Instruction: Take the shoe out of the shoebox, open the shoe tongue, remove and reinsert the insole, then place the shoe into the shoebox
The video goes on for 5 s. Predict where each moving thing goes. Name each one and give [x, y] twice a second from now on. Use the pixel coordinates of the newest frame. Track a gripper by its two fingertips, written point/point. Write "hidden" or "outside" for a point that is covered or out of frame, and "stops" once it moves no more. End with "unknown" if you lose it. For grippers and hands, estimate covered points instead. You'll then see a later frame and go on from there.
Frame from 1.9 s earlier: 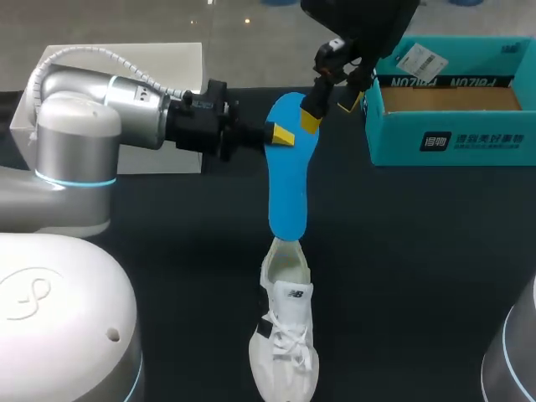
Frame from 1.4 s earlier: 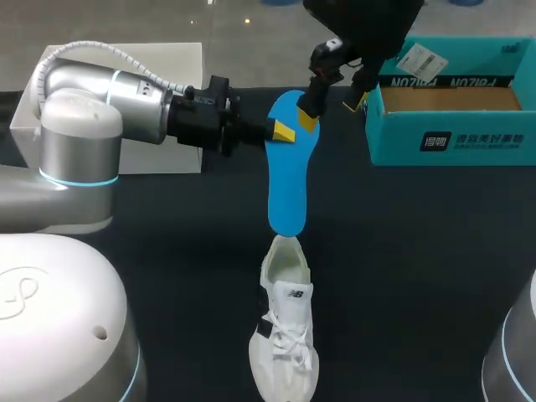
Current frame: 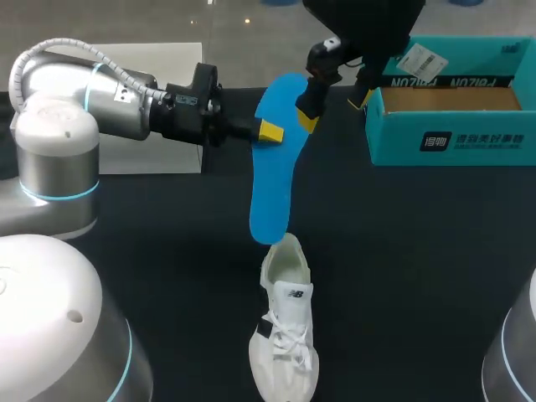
black and blue insole: [277, 156] [275, 163] [275, 162] [274, 160] [264, 171] [258, 178] [256, 166] [251, 183] [252, 187] stops
robot's left gripper: [281, 138]/[282, 136] [274, 153]/[275, 153] [275, 155]/[275, 155] [275, 150]/[275, 152] [257, 176]/[257, 179] [258, 181]/[257, 184] [258, 165]/[257, 168] [251, 181]/[250, 185] [252, 190]/[251, 194] [256, 184]/[255, 187] [247, 191]/[247, 193]

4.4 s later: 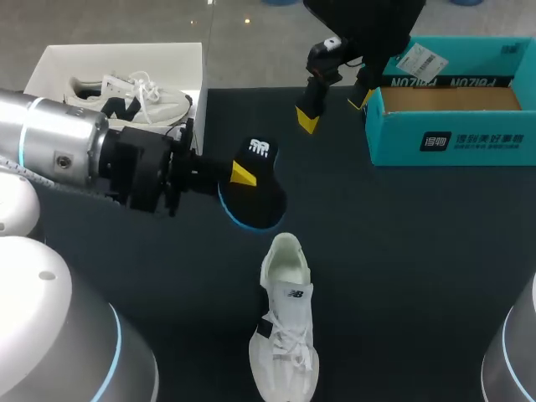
robot's left gripper: [254, 184]/[253, 187] [248, 189]/[247, 191] [253, 195]/[253, 197] stops
robot's right gripper: [309, 129]/[352, 107] [309, 129]/[352, 107] [309, 129]/[352, 107] [306, 127]/[349, 106] [317, 142]/[356, 132] [332, 140]/[353, 143] [325, 131]/[340, 138] [324, 120]/[336, 132] [309, 147]/[316, 159] [297, 167]/[300, 181] [274, 162]/[275, 177]

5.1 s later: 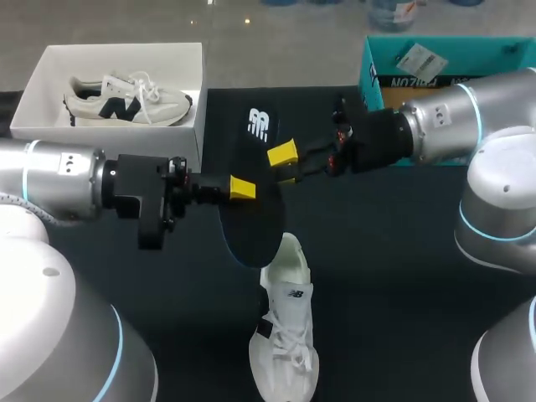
black and blue insole: [254, 188] [254, 188] [254, 186] [261, 186] [276, 184] [282, 183] stops
robot's left gripper: [254, 192]/[253, 194] [254, 192]/[253, 194] [254, 192]/[253, 194] [256, 198]/[255, 205] [226, 215]/[216, 256] [221, 208]/[210, 251] [222, 208]/[211, 251] [187, 207]/[169, 258] [159, 240]/[133, 294] [152, 224]/[129, 275] [150, 219]/[124, 266]
robot's right gripper: [269, 161]/[270, 177] [260, 171]/[260, 185] [260, 177]/[260, 180] [262, 180]/[262, 181] [286, 174]/[286, 175] stops

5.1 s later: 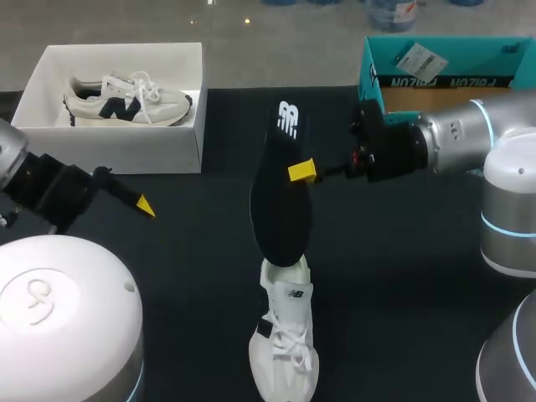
black and blue insole: [283, 183] [289, 184] [292, 189] [292, 202] [291, 216] [293, 220] [296, 218] [300, 212] [293, 209] [282, 214] [283, 214]
robot's right gripper: [289, 176]/[289, 177] [296, 179]/[296, 179] [298, 184]/[298, 184] [302, 192]/[302, 192] [299, 211]/[300, 211] [301, 214]/[301, 215] [305, 214]/[305, 214] [309, 208]/[309, 208] [300, 203]/[300, 203] [286, 216]/[287, 216] [291, 206]/[291, 206]

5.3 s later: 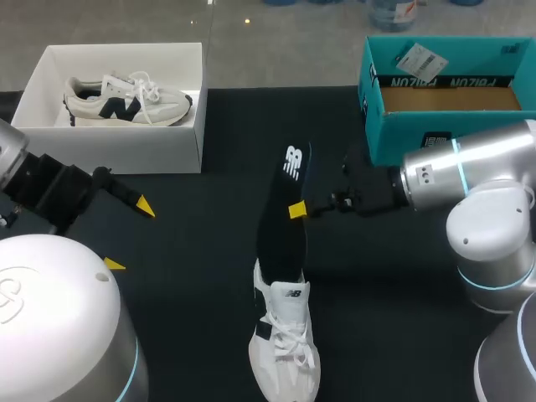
black and blue insole: [283, 214] [282, 236] [279, 257] [278, 264] [278, 264] [279, 269] [279, 275] [279, 280] [278, 286] [278, 304] [280, 305]
robot's right gripper: [291, 213]/[291, 213] [289, 236]/[289, 236] [287, 264]/[287, 264] [276, 272]/[282, 273] [271, 256]/[290, 259] [276, 255]/[279, 256] [276, 276]/[277, 276] [270, 262]/[277, 264] [274, 254]/[276, 255] [268, 280]/[269, 280] [266, 275]/[274, 278]

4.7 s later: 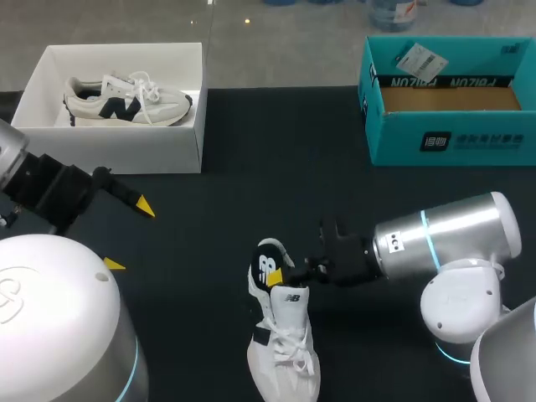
black and blue insole: [278, 311] [281, 301] [280, 300] [280, 309] [280, 318] [280, 320] stops
robot's right gripper: [268, 284]/[269, 284] [268, 268]/[278, 271] [271, 259]/[277, 261] [272, 271]/[273, 272] [268, 288]/[271, 289] [260, 267]/[277, 273] [271, 267]/[273, 268] [270, 281]/[271, 281] [267, 285]/[272, 287] [258, 260]/[280, 266] [259, 236]/[287, 249]

